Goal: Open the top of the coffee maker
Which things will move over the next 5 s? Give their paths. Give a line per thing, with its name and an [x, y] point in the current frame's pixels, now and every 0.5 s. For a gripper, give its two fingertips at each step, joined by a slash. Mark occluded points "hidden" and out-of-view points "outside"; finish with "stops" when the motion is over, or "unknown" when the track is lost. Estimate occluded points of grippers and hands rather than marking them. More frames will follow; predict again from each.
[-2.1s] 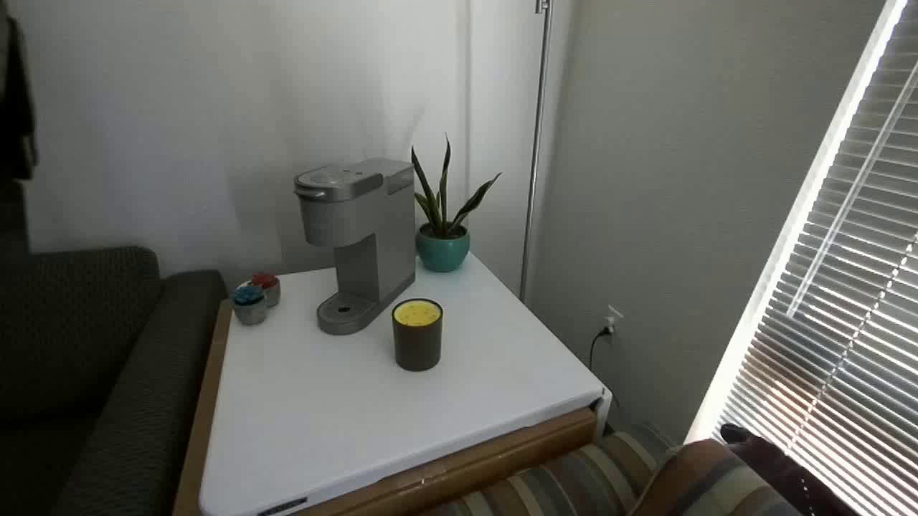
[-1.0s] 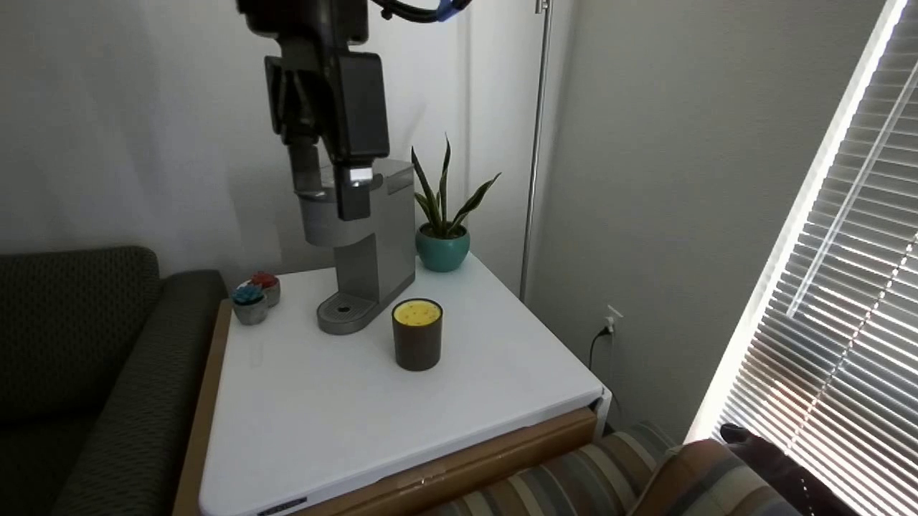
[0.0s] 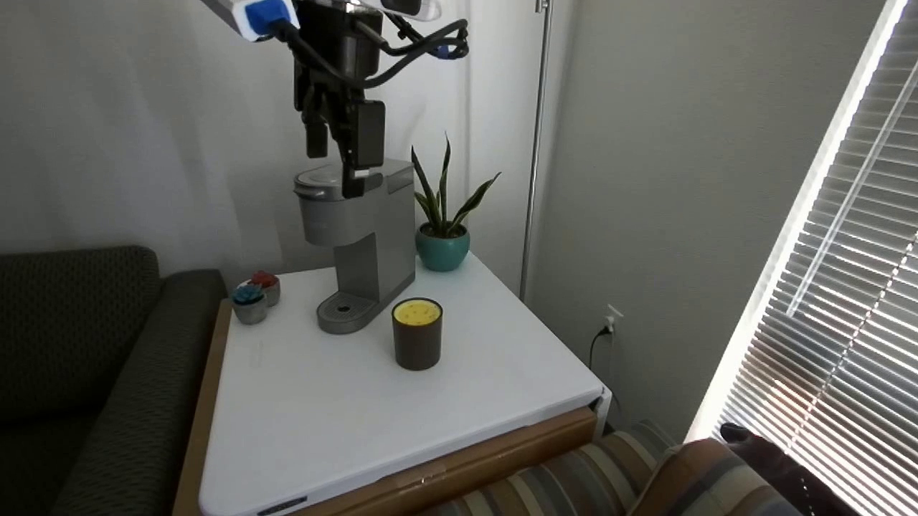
gripper: [358, 197]/[321, 161] [325, 199]/[308, 165] [327, 196]/[311, 162] [309, 227]/[297, 193] [312, 240]/[303, 207] [320, 233]/[315, 211] [330, 217]/[330, 213] [334, 207]/[333, 207] [335, 204]/[335, 204] [350, 192]/[350, 191] [353, 200]/[353, 200]

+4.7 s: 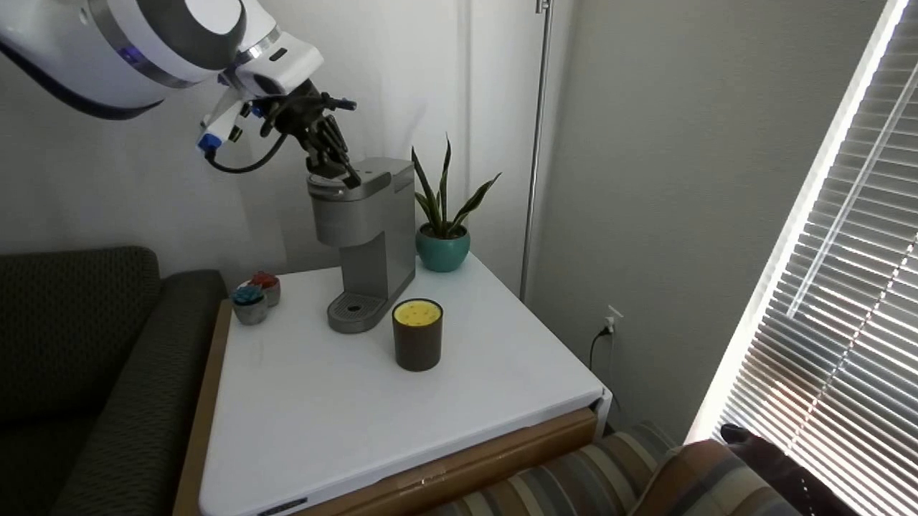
gripper: [354, 184]/[354, 184] [339, 209]/[340, 209] [322, 207]/[322, 207] [328, 203]/[328, 203] [328, 201]/[329, 201] [332, 189]/[332, 189] [337, 166]/[337, 165] [337, 160]/[337, 160] [343, 140]/[343, 140] [348, 110]/[347, 110] [358, 126]/[358, 126]

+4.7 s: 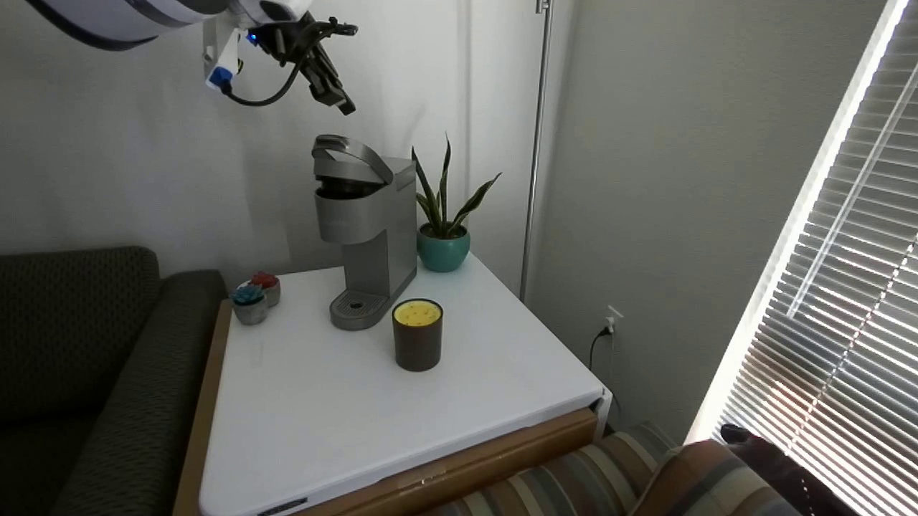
gripper: [348, 109]/[348, 108] [362, 140]/[362, 140] [328, 160]/[328, 159] [329, 155]/[329, 154] [333, 140]/[333, 139] [339, 125]/[339, 125] [341, 117]/[340, 117] [343, 115]/[343, 114] [345, 114]/[345, 113] [344, 116]/[344, 115] [337, 115]/[337, 115]

